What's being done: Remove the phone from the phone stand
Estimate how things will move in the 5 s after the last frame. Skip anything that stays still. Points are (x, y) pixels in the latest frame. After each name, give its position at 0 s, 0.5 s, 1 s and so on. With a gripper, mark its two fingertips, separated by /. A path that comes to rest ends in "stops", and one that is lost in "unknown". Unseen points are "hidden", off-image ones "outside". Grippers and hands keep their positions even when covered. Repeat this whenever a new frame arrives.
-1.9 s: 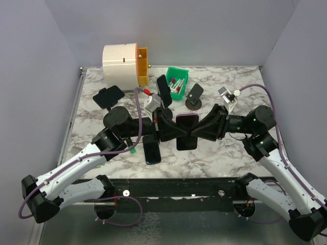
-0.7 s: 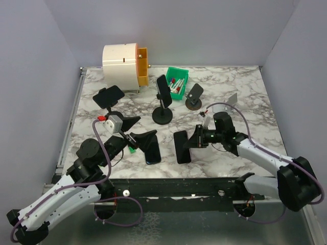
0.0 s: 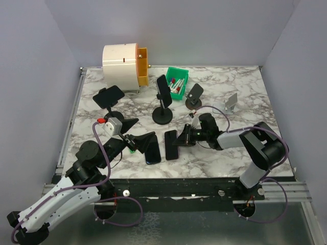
black phone with purple edge: (172, 145) (166, 146) stops
robot's left gripper: (140, 119)/(155, 132) (140, 119)/(155, 132) (140, 120)/(155, 132) (140, 120)/(155, 132) (140, 120)/(155, 132) (140, 120)/(155, 132) (141, 120)/(156, 132) (144, 119)/(158, 131) (146, 120)/(160, 133) (146, 121)/(160, 136) (147, 122)/(160, 137)
robot's right gripper: (173, 144)/(173, 144) (167, 145)/(168, 145) (167, 146)/(167, 146) (167, 146)/(169, 148) (166, 145)/(171, 147) (169, 143)/(174, 145) (176, 140)/(182, 141) (223, 100)/(231, 105) (236, 100)/(244, 107) (238, 97)/(243, 100) (235, 99)/(238, 100)

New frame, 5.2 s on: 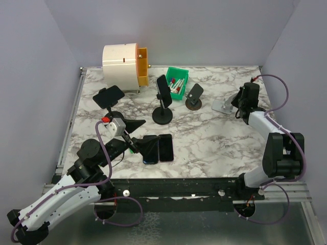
silver folding phone stand: (225, 104) (219, 97) (213, 86) (209, 84) stops
robot's left gripper: (147, 122)/(160, 137) (147, 122)/(160, 137) (148, 122)/(160, 137) (148, 123)/(161, 138) (148, 123)/(161, 137) (130, 115)/(148, 119) (140, 99)/(159, 100) (144, 85)/(161, 84) (152, 89)/(166, 88) (154, 88)/(167, 87) (159, 86)/(167, 85)
robot's right gripper: (235, 99)/(236, 99) (229, 91)/(229, 91) (222, 78)/(222, 78) (213, 78)/(214, 78) (210, 79)/(219, 79) (224, 44)/(236, 47) (202, 82)/(212, 80) (212, 112)/(221, 113) (210, 118)/(219, 118) stops

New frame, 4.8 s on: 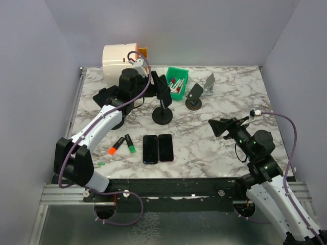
black phone: (164, 91) (164, 91) (164, 91) (164, 91) (165, 92) (164, 93) (167, 91) (182, 106) (191, 116) (194, 121) (196, 122)
black round-base clamp phone stand: (162, 108) (162, 108) (162, 108) (162, 108) (163, 109) (163, 110) (167, 108) (180, 123) (188, 132) (191, 135) (191, 136)
robot's left gripper: (157, 86)/(167, 86) (160, 83)/(166, 83) (161, 84)/(165, 84) (162, 84)/(164, 84) (163, 84)/(163, 84) (162, 85)/(162, 85) (165, 83)/(165, 83) (187, 99)/(187, 99) (193, 108)/(193, 109) (196, 112)/(197, 113) (196, 110)/(199, 113)
robot's right gripper: (209, 120)/(220, 119) (209, 120)/(219, 119) (209, 120)/(219, 119) (209, 121)/(219, 120) (209, 122)/(220, 121) (210, 123)/(221, 122) (215, 121)/(227, 119) (226, 114)/(240, 112) (225, 117)/(239, 115) (223, 119)/(237, 117) (223, 119)/(237, 117)

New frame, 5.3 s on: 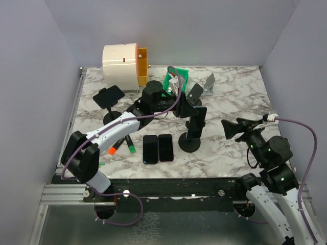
robot's left gripper: (197, 111)/(199, 112) (194, 113)/(194, 113) (194, 114)/(194, 114) (194, 114)/(194, 114) (192, 115)/(194, 117) (186, 109)/(193, 118) (157, 91)/(172, 94) (146, 98)/(163, 102) (146, 99)/(163, 107) (149, 101)/(166, 109) (151, 103)/(167, 111)
robot's right gripper: (223, 119)/(236, 117) (217, 120)/(229, 118) (210, 122)/(220, 120) (210, 123)/(220, 121) (210, 123)/(220, 121) (214, 119)/(226, 116) (216, 94)/(234, 98) (189, 78)/(211, 75) (196, 104)/(216, 99) (192, 107)/(211, 101) (189, 115)/(208, 109)

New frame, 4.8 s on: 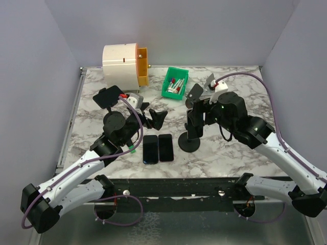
robot's left gripper: (151, 103)/(167, 111) (151, 103)/(167, 111) (151, 104)/(168, 112) (151, 104)/(168, 112) (151, 105)/(168, 113) (152, 105)/(168, 113) (152, 105)/(168, 113) (152, 105)/(168, 113) (154, 106)/(170, 114) (166, 115)/(178, 124) (175, 120)/(184, 130)
robot's right gripper: (189, 114)/(208, 108) (187, 113)/(205, 108) (184, 116)/(203, 111) (184, 117)/(203, 113) (185, 117)/(202, 113) (185, 119)/(203, 115) (184, 119)/(202, 114) (185, 118)/(201, 114) (186, 118)/(201, 115) (186, 118)/(201, 115) (183, 116)/(198, 113)

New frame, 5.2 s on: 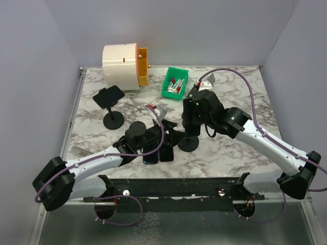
robot's left gripper: (178, 124)/(187, 133) (179, 121)/(186, 126) (183, 120)/(188, 123) (182, 121)/(187, 124) (184, 122)/(186, 123) (182, 122)/(184, 124) stops

